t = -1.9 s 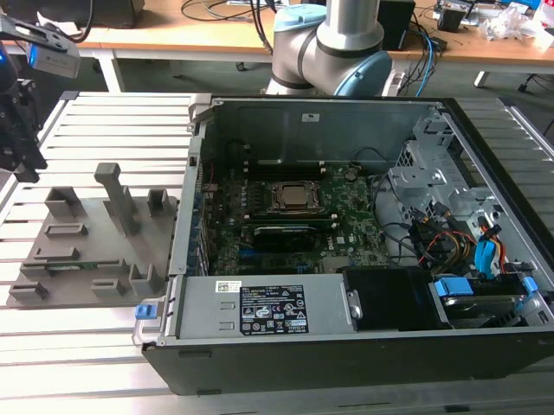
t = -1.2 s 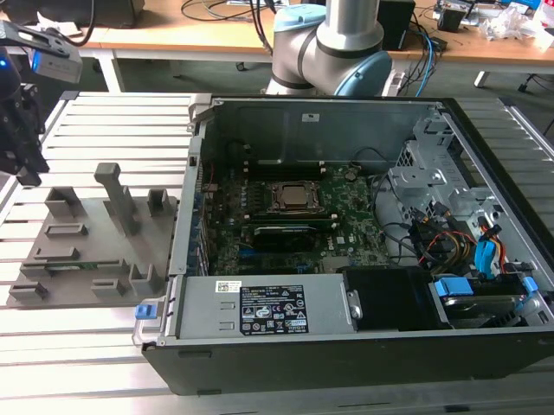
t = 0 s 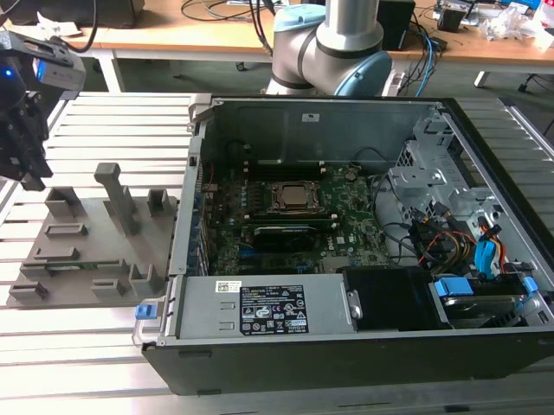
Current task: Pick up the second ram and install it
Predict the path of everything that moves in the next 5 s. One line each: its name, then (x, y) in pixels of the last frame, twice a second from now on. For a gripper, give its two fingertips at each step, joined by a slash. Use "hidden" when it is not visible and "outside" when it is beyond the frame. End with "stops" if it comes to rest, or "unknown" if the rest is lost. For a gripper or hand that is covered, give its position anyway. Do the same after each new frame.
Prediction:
gripper: (42, 189)/(36, 201) (43, 191)/(37, 203) (44, 192)/(38, 204) (45, 194)/(40, 206) (46, 196)/(41, 208) (48, 198)/(42, 210) (49, 200)/(43, 212) (50, 202)/(44, 214) (51, 204)/(46, 216) (52, 205)/(47, 217) (54, 209)/(49, 220)

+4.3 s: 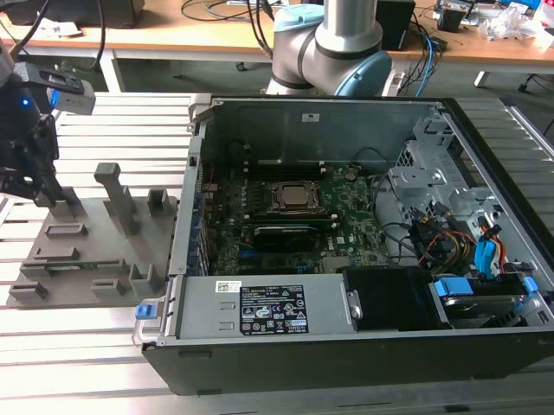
gripper: (52, 205)/(46, 216) (53, 207)/(48, 219) (55, 211)/(50, 223) (56, 217)/(51, 229) (58, 220)/(53, 232) (56, 225)/(52, 237) (56, 229)/(52, 241) (57, 232)/(53, 244) (58, 240)/(54, 252) (60, 249)/(56, 262) (68, 256)/(65, 268)

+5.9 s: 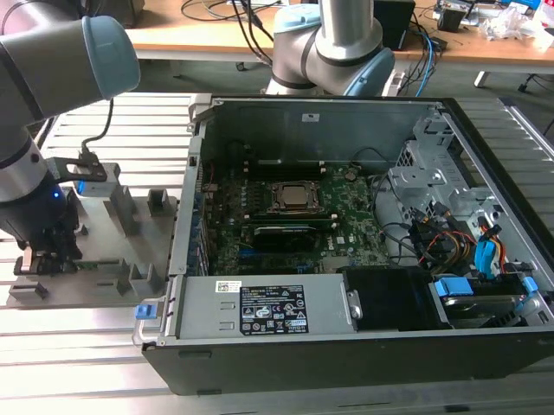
green RAM stick: (74, 267) (74, 267) (74, 267) (74, 267) (74, 267) (73, 267) (73, 266) (69, 263) (66, 260) (64, 258) (62, 255)
gripper: (73, 270)/(69, 283) (75, 271)/(71, 284) (77, 273)/(73, 285) (76, 278)/(75, 280) (76, 278)/(75, 280) (76, 278)/(75, 280) (75, 277)/(74, 279) (73, 274)/(72, 276) (71, 271)/(70, 274) (69, 269)/(69, 271) (68, 267)/(67, 269)

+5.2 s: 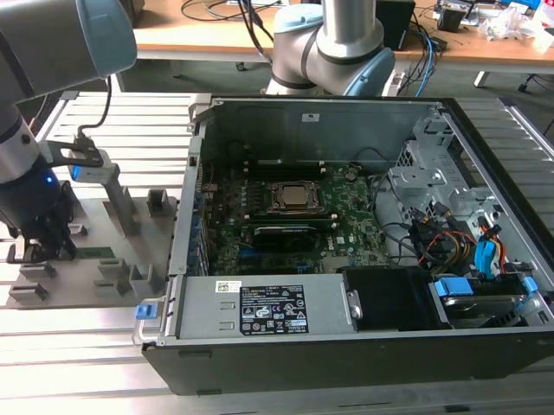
green RAM stick: (61, 254) (60, 251) (57, 248) (55, 245) (51, 240) (48, 236) (45, 232) (42, 228) (39, 223) (35, 218) (32, 213)
gripper: (67, 266)/(66, 268) (65, 262)/(64, 265) (64, 260)/(63, 263) (62, 258)/(61, 260) (58, 253)/(57, 255) (56, 249)/(55, 252) (53, 245)/(52, 247) (50, 241)/(49, 243) (47, 235)/(46, 238) (44, 231)/(43, 234) (40, 226)/(39, 228)

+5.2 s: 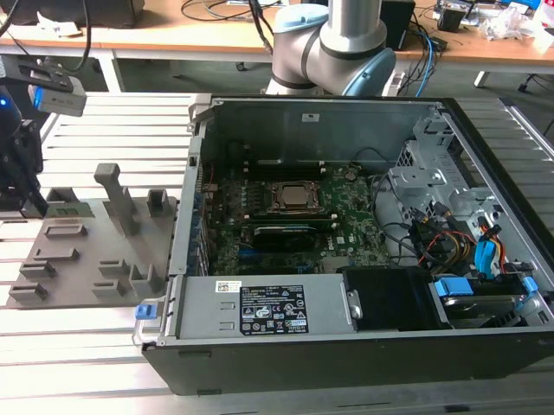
green RAM stick: (30, 211) (26, 205) (23, 201) (19, 195) (15, 189) (10, 181) (2, 165) (10, 162) (24, 162) (43, 161) (57, 161)
gripper: (39, 224)/(38, 227) (35, 218)/(34, 221) (32, 214)/(31, 217) (29, 208)/(28, 211) (26, 204)/(25, 207) (22, 198)/(20, 200) (11, 179)/(9, 181) (13, 179)/(12, 181) (36, 178)/(35, 181) (51, 178)/(50, 180) (68, 177)/(67, 180)

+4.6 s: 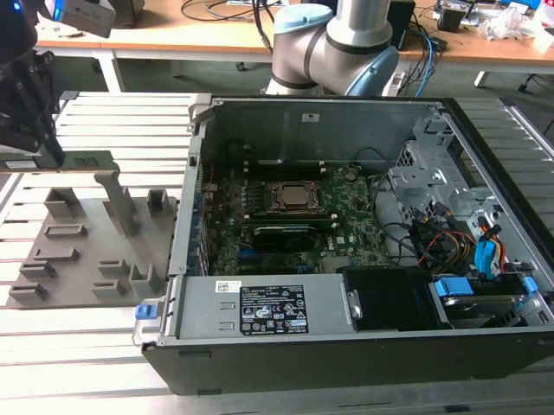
green RAM stick: (47, 161) (60, 161) (75, 161) (93, 161) (111, 161) (127, 161) (145, 161) (164, 161) (183, 161) (201, 161) (215, 161)
gripper: (55, 178)/(54, 180) (70, 177)/(69, 180) (83, 177)/(82, 180) (103, 177)/(102, 179) (120, 176)/(119, 179) (135, 176)/(134, 179) (154, 176)/(153, 178) (171, 175)/(170, 178) (184, 175)/(183, 177) (207, 174)/(206, 177) (224, 174)/(224, 176)

